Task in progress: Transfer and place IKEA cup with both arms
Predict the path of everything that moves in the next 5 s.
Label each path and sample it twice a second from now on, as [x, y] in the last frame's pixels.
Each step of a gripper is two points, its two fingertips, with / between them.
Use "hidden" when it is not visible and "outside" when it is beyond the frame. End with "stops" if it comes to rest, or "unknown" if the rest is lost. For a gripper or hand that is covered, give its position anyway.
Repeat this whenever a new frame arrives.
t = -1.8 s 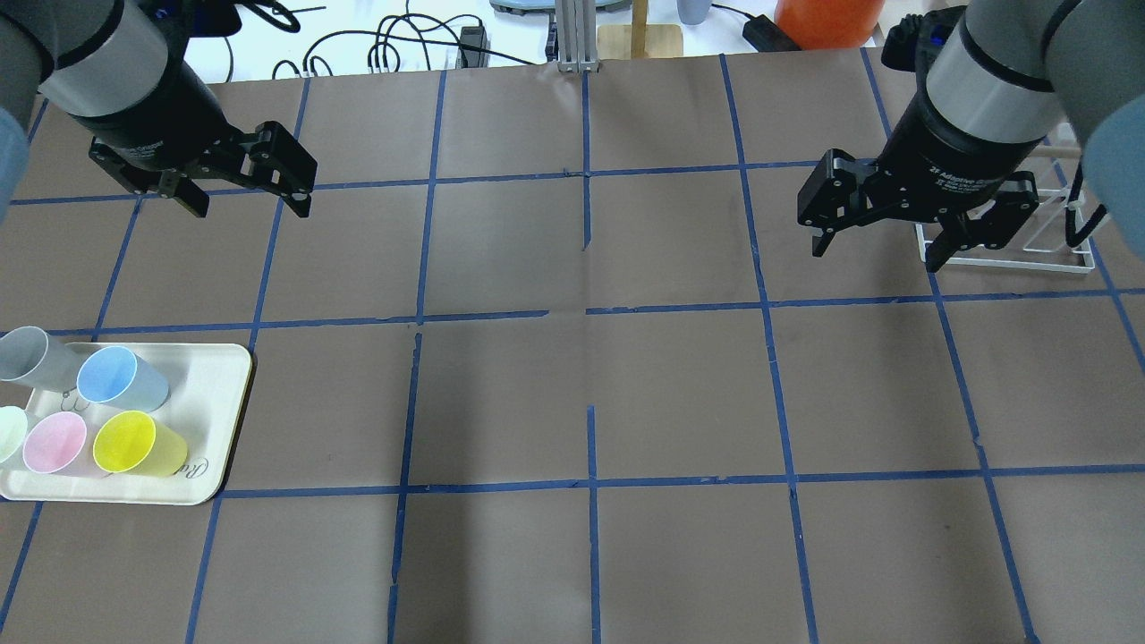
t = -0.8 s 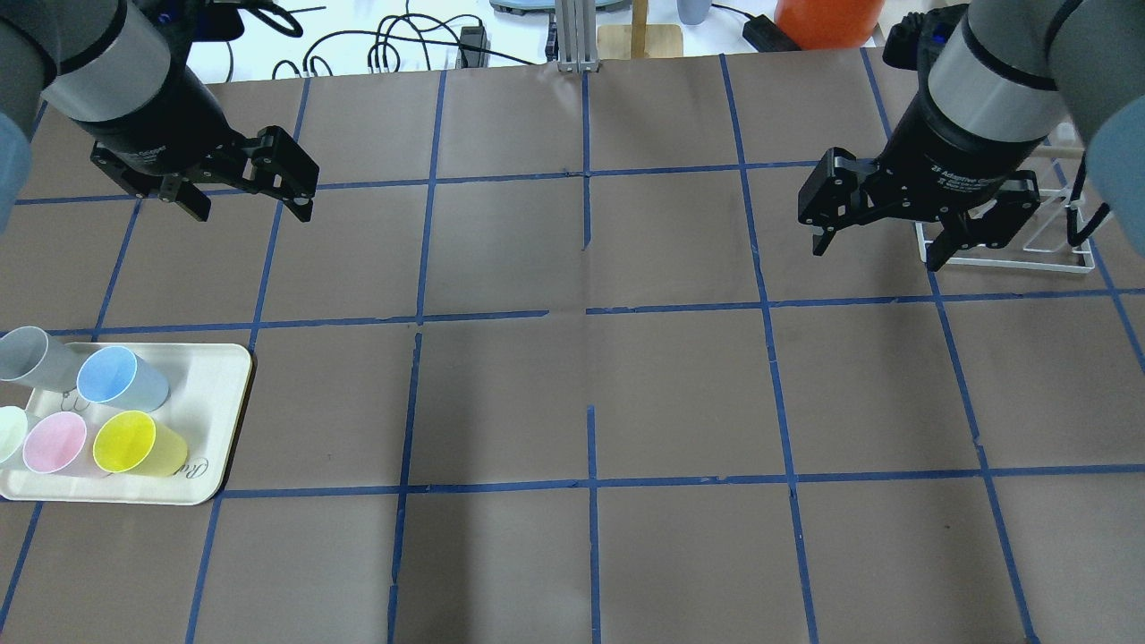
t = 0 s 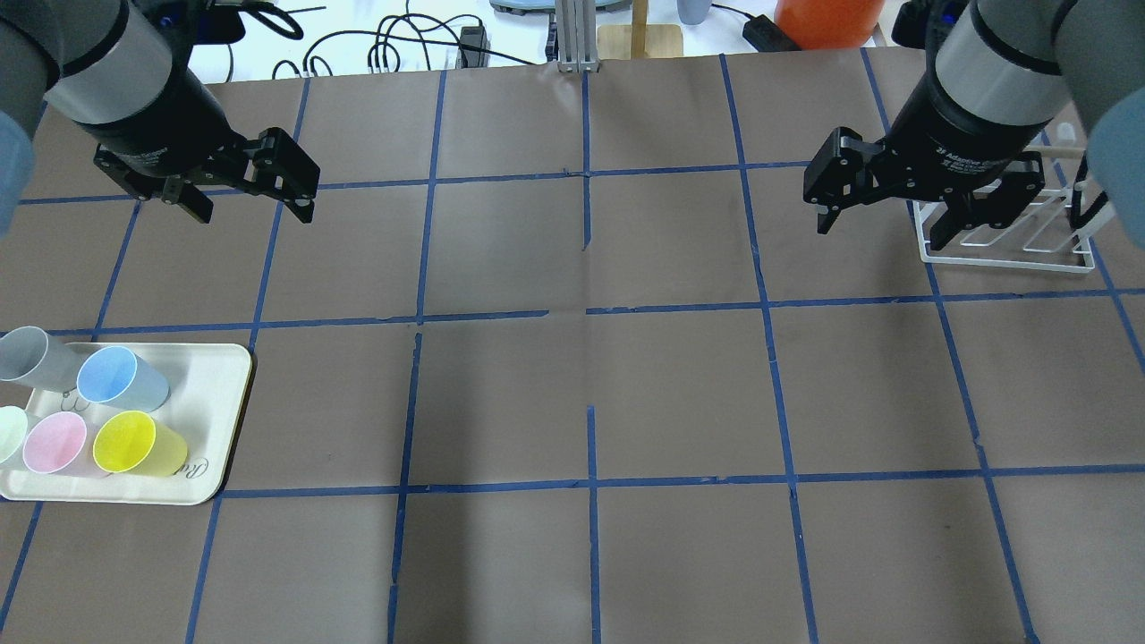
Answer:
robot's right gripper: [828, 227]/[930, 241] [851, 187]/[950, 204] [902, 130]/[998, 140] [960, 82]/[1048, 79] [989, 91]/[1069, 86] [994, 78]/[1066, 71] [1002, 102]/[1067, 94] [990, 127]/[1052, 121] [986, 135]/[1046, 130] [984, 139]/[1040, 135] [988, 141]/[1031, 137]

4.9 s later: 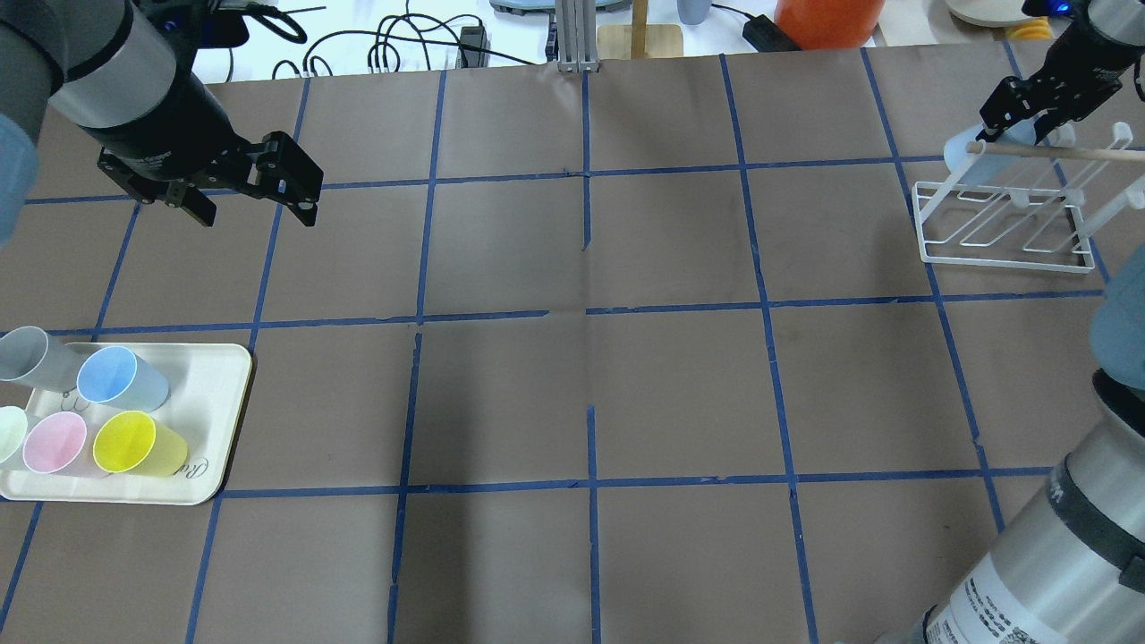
light blue plastic cup: [989, 149] [991, 147] [998, 138] [1007, 127] [1026, 112] [1039, 101] [1052, 91] [924, 67] [727, 34] [622, 20] [569, 22]
robot's left gripper: [216, 218]/[308, 216] [216, 218]/[307, 216] [216, 218]/[307, 216] [215, 218]/[307, 216] [215, 217]/[306, 216] [215, 216]/[307, 215] [226, 216]/[316, 213] [239, 210]/[323, 195] [275, 182]/[334, 132] [360, 125]/[381, 43] [377, 59]/outside
robot's right gripper: [987, 140]/[1034, 136] [991, 140]/[1033, 136] [998, 131]/[1041, 126] [1014, 111]/[1059, 107] [1026, 102]/[1072, 97] [1042, 92]/[1091, 87] [1049, 68]/[1098, 65] [903, 48]/[943, 61] outside/[761, 37] outside/[638, 35] outside/[597, 58]

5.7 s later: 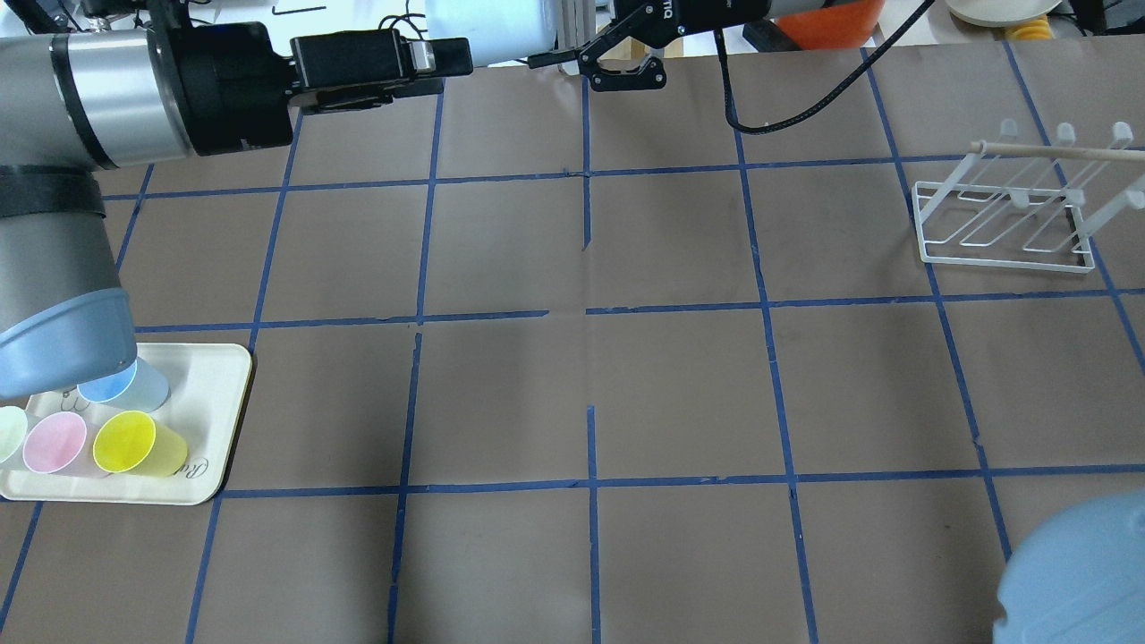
light blue plastic cup: [490, 23] [479, 31] [467, 37] [460, 39] stops
robot's left gripper: [442, 76]/[469, 55] [423, 43]/[448, 21] [395, 13]/outside [396, 17]/outside [401, 20]/outside [427, 30]/[443, 6] [455, 41]/[473, 16] [459, 27]/[476, 16] [464, 20]/[472, 15] stops
robot's right gripper: outside/[529, 65] outside/[517, 72] outside/[503, 82] outside/[501, 81] outside/[500, 81] outside/[500, 81] outside/[500, 82] outside/[500, 83] outside/[500, 83] outside/[506, 91] outside/[537, 106]

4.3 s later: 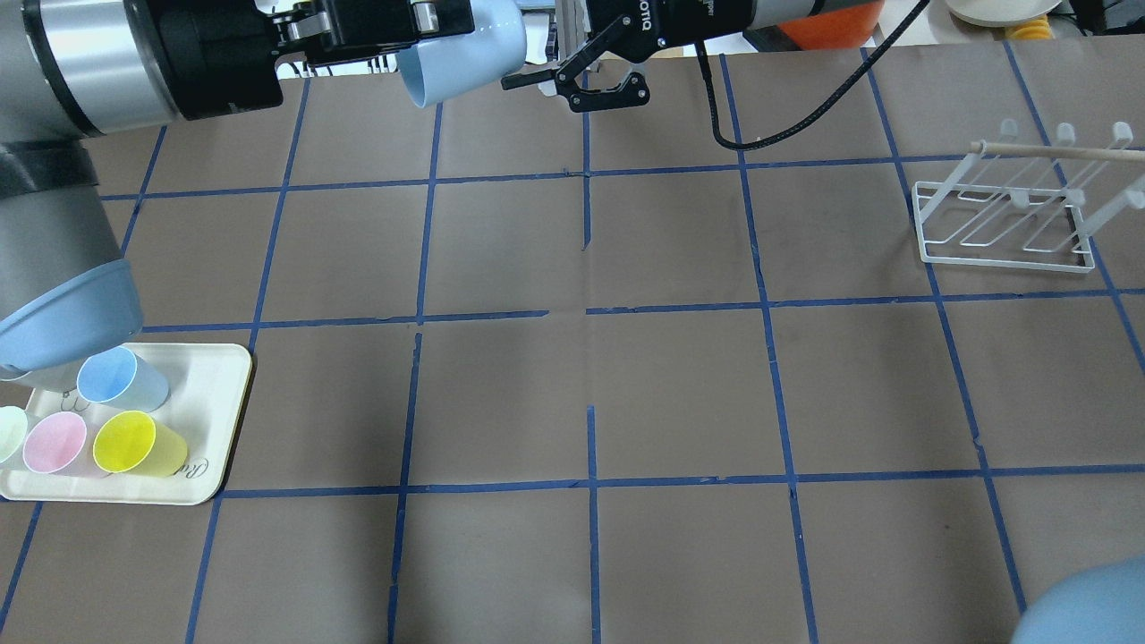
light blue plastic cup: [462, 54] [465, 47] [446, 37] [389, 30] [299, 112] [228, 194] [172, 274] [150, 333] [164, 355] [182, 373] [185, 376]
robot's left gripper: [463, 17]/[471, 13] [463, 16]/[470, 12] [461, 11]/[462, 10] outside [317, 91]/[319, 90] [237, 218]/[239, 218] [178, 302]/[181, 302] [174, 341]/[177, 341] [194, 366]/[197, 367] [206, 381]/[209, 382] [172, 364]/[213, 375]
robot's right gripper: outside/[502, 86] outside/[521, 100] [613, 15]/[652, 126] [779, 110]/[837, 186] [863, 157]/[961, 194] [817, 171]/[916, 190] [825, 251]/[927, 274] [839, 287]/[945, 299] [834, 255]/[938, 265] [826, 260]/[928, 271] [826, 256]/[929, 267]

